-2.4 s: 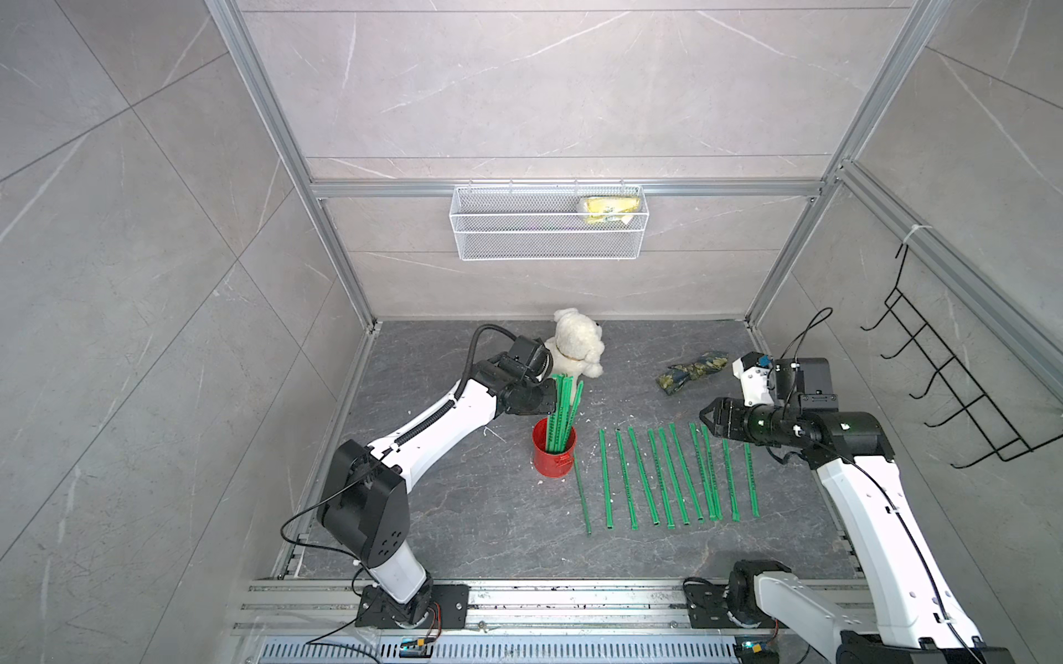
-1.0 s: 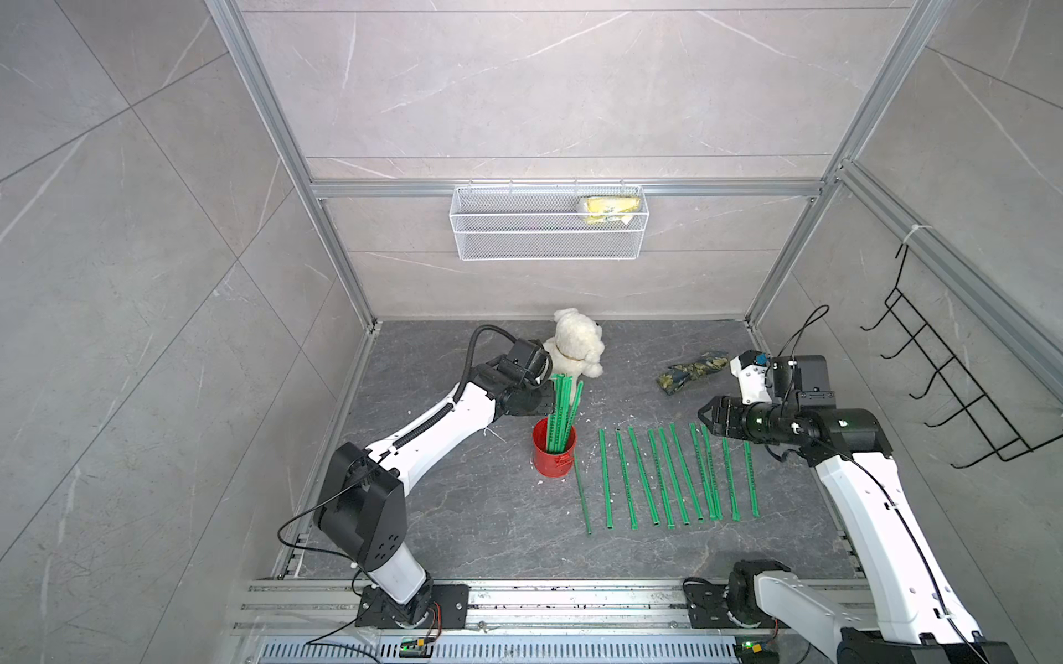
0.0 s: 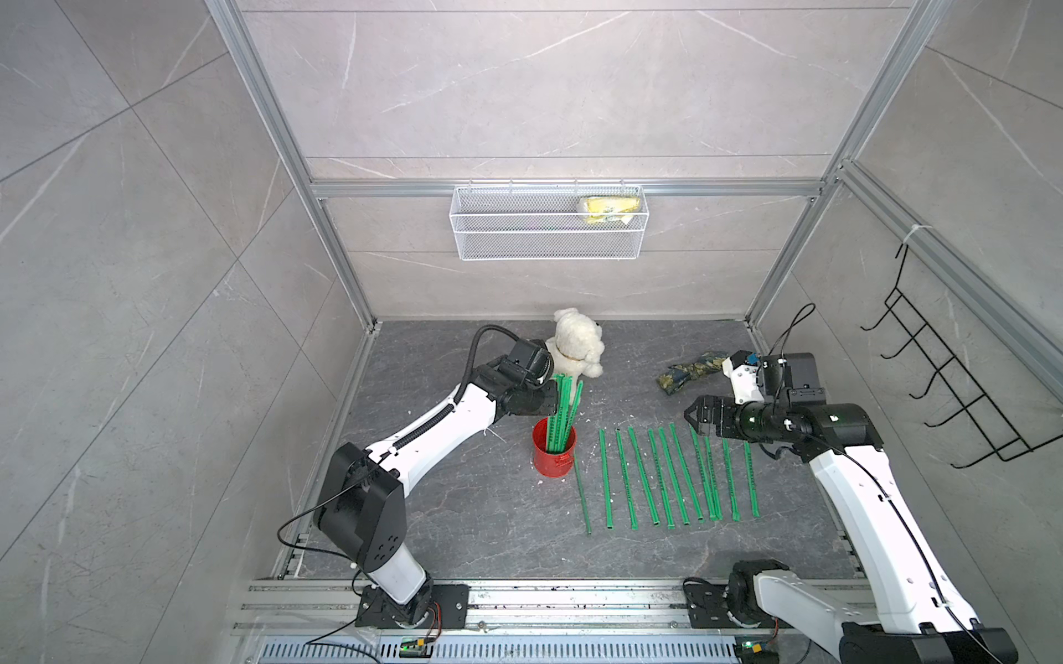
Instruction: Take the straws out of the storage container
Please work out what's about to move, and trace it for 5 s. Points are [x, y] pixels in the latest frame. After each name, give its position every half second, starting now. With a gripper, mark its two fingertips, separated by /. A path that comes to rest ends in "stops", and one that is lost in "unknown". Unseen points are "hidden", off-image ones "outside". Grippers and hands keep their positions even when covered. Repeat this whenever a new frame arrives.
green straw: [555, 417] [550, 418] [544, 420] [537, 420] [535, 420] [543, 419] [545, 416] [541, 411] [519, 402] [495, 433] [505, 466]
left gripper: [550, 408]/[558, 400] [553, 408]/[561, 400] [547, 410]/[557, 402] [536, 410]/[546, 404] [530, 410]/[540, 405] [540, 402]/[546, 400] [543, 397]/[548, 396] [538, 386]/[543, 384] [515, 373]/[520, 373] [492, 399]/[497, 399] [501, 430]/[506, 430]

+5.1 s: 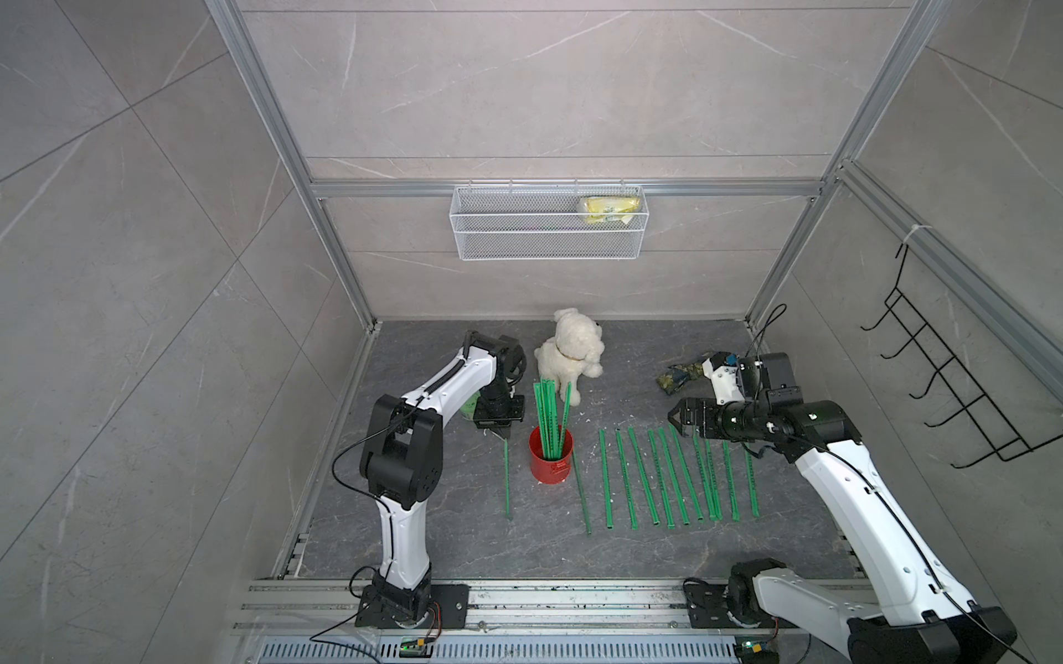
left gripper: [503, 437]/[508, 437] [505, 440]/[510, 440] [504, 440]/[511, 440] [499, 437]/[513, 433] [497, 413]/[509, 407] [550, 423]/[560, 415] [563, 427]/[575, 420] [565, 422]/[576, 417] [566, 421]/[576, 417] [566, 419]/[572, 418] [564, 410]/[569, 409]

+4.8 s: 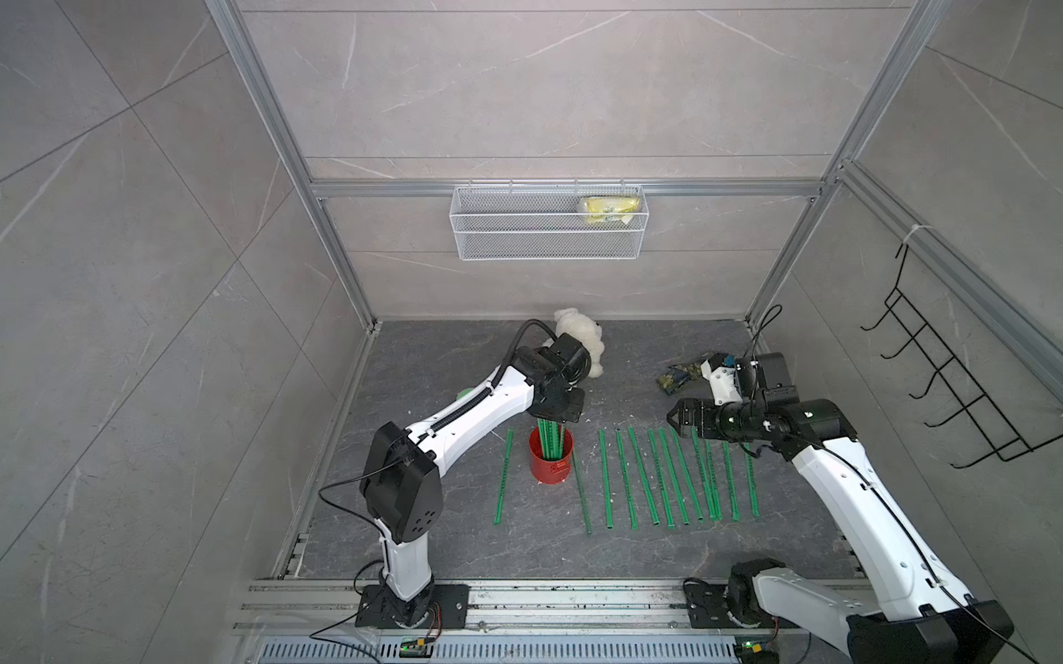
green straw: [563, 422] [564, 416] [544, 429] [519, 447] [493, 465] [488, 470] stops
left gripper: [565, 418]/[570, 417] [563, 398]/[568, 397] [543, 405]/[548, 405] [518, 419]/[523, 419] [493, 434]/[498, 434] [488, 440]/[493, 440] [487, 443]/[492, 443] [485, 448]/[495, 447] [484, 433]/[499, 430] [502, 407]/[511, 397] [521, 412]/[528, 402]

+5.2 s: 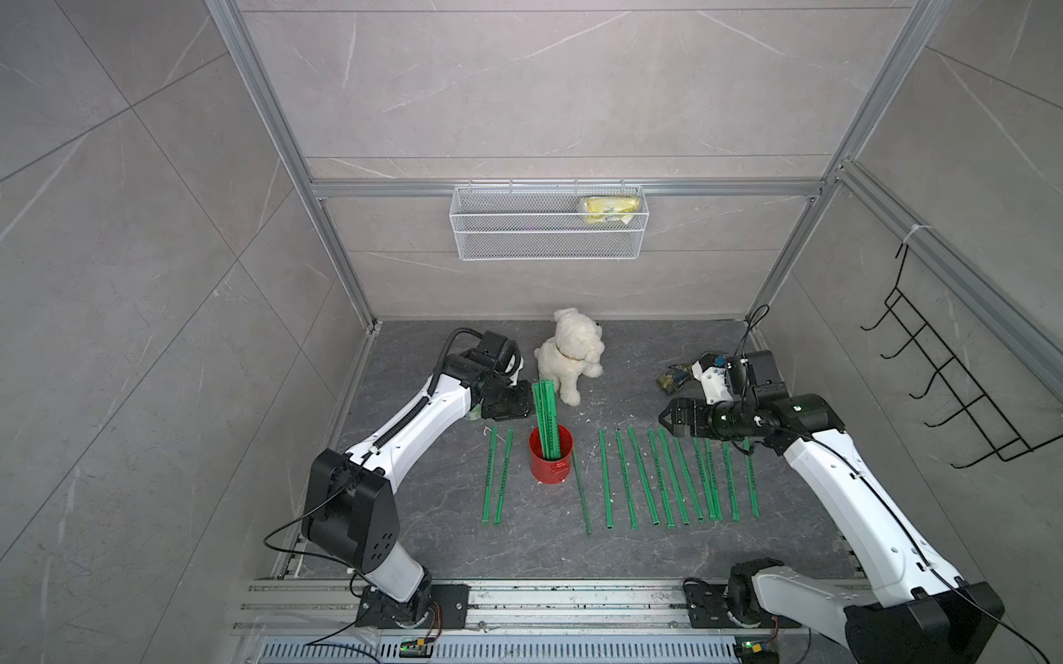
green straw: [541, 422] [543, 422] [540, 423] [540, 423] [541, 423] [541, 422] [541, 416] [525, 403] [494, 394] [459, 420] [462, 464]
left gripper: [528, 413]/[535, 403] [535, 412]/[543, 402] [535, 412]/[543, 405] [535, 411]/[542, 406] [536, 410]/[542, 408] [538, 408]/[543, 406] [537, 399]/[542, 397] [520, 384]/[525, 383] [490, 374]/[495, 374] [458, 390]/[463, 390] [465, 427]/[470, 427]

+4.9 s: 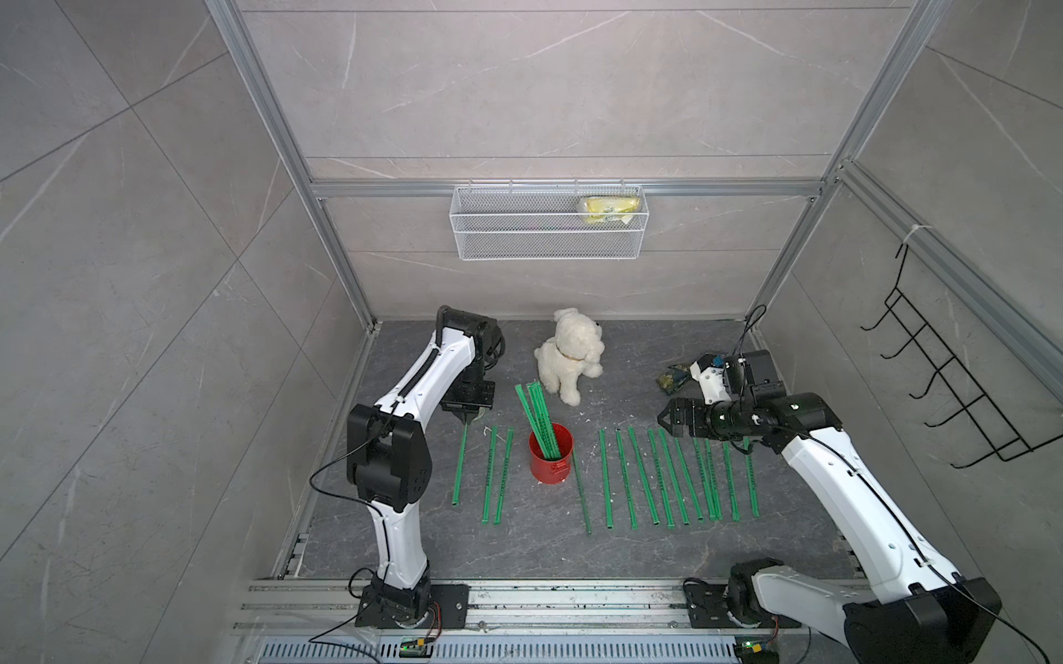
left gripper: [463, 423]/[468, 423] [470, 439]/[475, 439] [470, 440]/[475, 440] [469, 441]/[477, 440] [473, 433]/[485, 429] [485, 407]/[493, 397] [515, 414]/[524, 404] [524, 412]/[533, 402] [530, 412]/[537, 403] [535, 407]/[541, 402] [538, 405]/[543, 403]

